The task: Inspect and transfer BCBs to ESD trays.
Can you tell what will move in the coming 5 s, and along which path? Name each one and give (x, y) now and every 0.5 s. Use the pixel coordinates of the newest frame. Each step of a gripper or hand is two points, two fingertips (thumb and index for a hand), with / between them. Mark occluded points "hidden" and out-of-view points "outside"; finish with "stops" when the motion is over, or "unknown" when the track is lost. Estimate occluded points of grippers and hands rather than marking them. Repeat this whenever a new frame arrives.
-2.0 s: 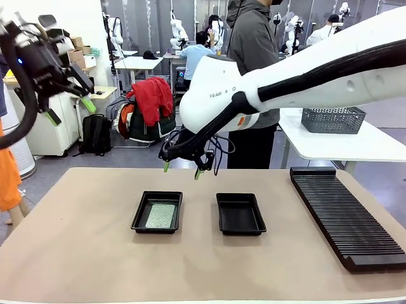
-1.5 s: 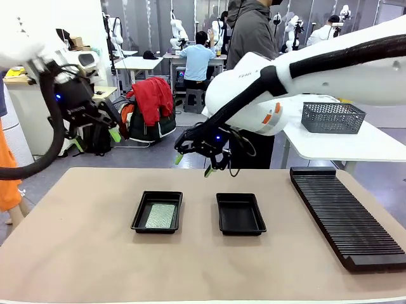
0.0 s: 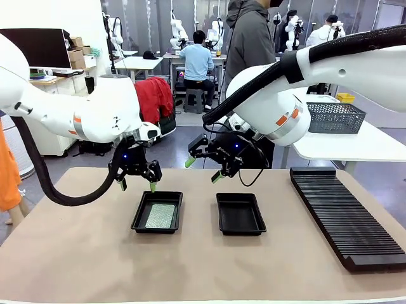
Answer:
black plastic tray: (157, 212) (157, 212) (157, 212) (157, 212) (157, 212) (157, 212) (157, 212) (157, 212) (157, 212) (157, 209) (154, 205)
green circuit board: hidden hidden hidden hidden (338, 176) (335, 190) (335, 193) stops
hand on the left: outside outside outside outside (216, 137)/(214, 142) (216, 137)/(214, 142) (213, 145)/(211, 150) (210, 156)/(209, 161) (208, 165)/(206, 170) outside outside
hand on the right: outside outside outside (321, 134)/(324, 138) (339, 168)/(342, 171) (337, 183)/(339, 187) outside outside outside outside outside
robot's left gripper: (153, 191)/(126, 189) (155, 200)/(129, 199) (154, 206)/(128, 205) (154, 207)/(128, 206) (154, 207)/(128, 206) (151, 210)/(131, 209) (147, 212)/(134, 211) (145, 211)/(139, 211) (142, 211)/(142, 211) (144, 210)/(143, 210) (141, 204)/(140, 204)

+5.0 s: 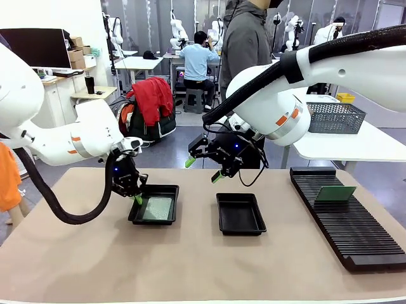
black plastic tray: (154, 205) (135, 199) (95, 199) (86, 203) (77, 207) (74, 209) stops
green circuit board: (157, 209) (140, 203) (100, 203) (92, 207) (83, 211) (79, 213) stops
hand on the right: outside (330, 106)/(337, 105) (327, 123)/(333, 126) outside outside outside (307, 99)/(310, 96) outside outside outside outside
robot's left gripper: (141, 204)/(140, 204) (121, 198)/(120, 198) (82, 198)/(81, 198) (61, 203)/(60, 203) (61, 208)/(60, 208) (62, 208)/(61, 209) (65, 206)/(57, 209) (63, 198)/(43, 202) (51, 182)/(23, 183) (49, 172)/(19, 172) (49, 172)/(18, 172)

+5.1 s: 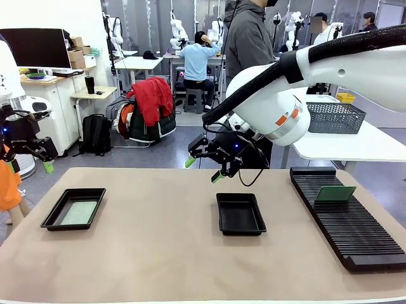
hand on the right: outside outside outside outside outside outside outside outside outside (295, 73)/(299, 77) (305, 67)/(310, 72)
robot's right gripper: (211, 180)/(187, 165) (211, 180)/(187, 165) (211, 180)/(187, 165) (219, 176)/(195, 163) (280, 155)/(257, 149) (346, 129)/(334, 134) (381, 111)/(392, 123) (400, 98)/outside (401, 95)/outside (401, 95)/outside (394, 100)/outside

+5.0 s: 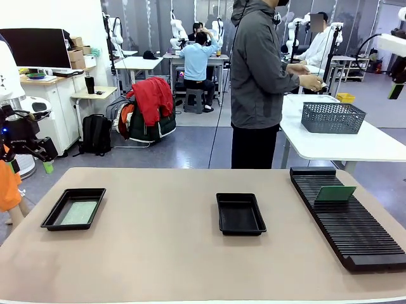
hand on the left: (320, 79)/(324, 83) (311, 77)/(313, 81) (301, 93)/(301, 99) (288, 112)/(287, 119) (267, 138)/(265, 144) (248, 145)/(246, 150) (249, 143)/(247, 150) (257, 145)/(255, 150) (271, 150)/(269, 155) (277, 150)/(274, 156) (278, 145)/(275, 151)
hand on the right: (305, 67)/(310, 72) (305, 76)/(309, 81) (306, 91)/(310, 93) (306, 103)/(311, 103) (302, 101)/(308, 101) (294, 91)/(299, 92) outside outside outside outside outside
robot's right gripper: (394, 100)/outside (372, 125)/(394, 143) (356, 143)/(373, 161) (345, 159)/(359, 178) (336, 173)/(348, 191) (331, 182)/(343, 199) (332, 183)/(343, 201) (331, 184)/(342, 201) (331, 186)/(340, 200) (333, 187)/(339, 197) (333, 189)/(338, 196)

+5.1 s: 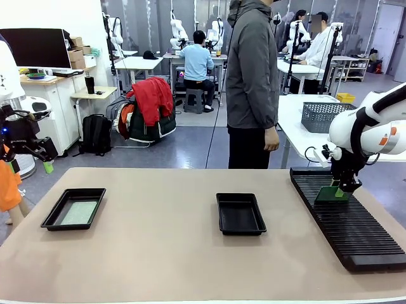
green circuit board: (335, 194) (334, 193) (334, 192) (346, 172) (357, 153) (374, 124) (375, 121) (375, 121) (372, 121) (351, 124) (314, 143)
hand on the left: (278, 144)/(275, 149) (271, 142)/(267, 148) (270, 137)/(267, 144) (269, 138)/(265, 144) (267, 139)/(264, 145) (268, 140)/(265, 146) (267, 143)/(265, 148) (270, 146)/(267, 152) (268, 154)/(266, 160) (269, 152)/(266, 164) (273, 149)/(263, 164)
robot's right gripper: (334, 190)/(337, 196) (335, 192)/(336, 194) (336, 193)/(336, 193) (338, 184)/(338, 184) (359, 151)/(360, 151) (376, 123)/(376, 124) (376, 121)/(377, 121) (376, 121)/(377, 121) (376, 121)/(376, 121) (353, 124)/(353, 124) (314, 142)/(313, 142)

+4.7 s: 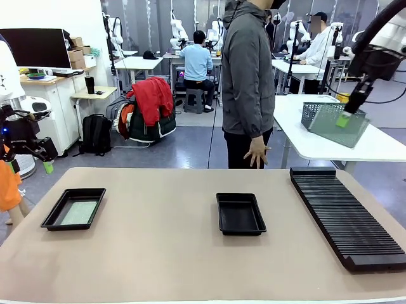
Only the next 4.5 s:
green circuit board: (339, 126) (297, 155) (266, 181) (251, 193) (245, 199) (239, 205) (236, 208) (236, 210) stops
hand on the left: (271, 148)/(266, 164) (274, 149)/(261, 165) (273, 149)/(260, 165) (268, 157)/(265, 164) (269, 151)/(264, 164) (271, 146)/(263, 163) (271, 144)/(263, 163) (272, 147)/(264, 163) (271, 149)/(265, 160) (271, 150)/(266, 156)
robot's right gripper: (338, 127)/(338, 127) (298, 154)/(298, 154) (267, 180)/(267, 180) (249, 193)/(249, 193) (241, 201)/(241, 201) (237, 206)/(236, 206) (234, 209)/(234, 209) (234, 212)/(233, 211) (235, 213)/(233, 211) (243, 213)/(231, 204)

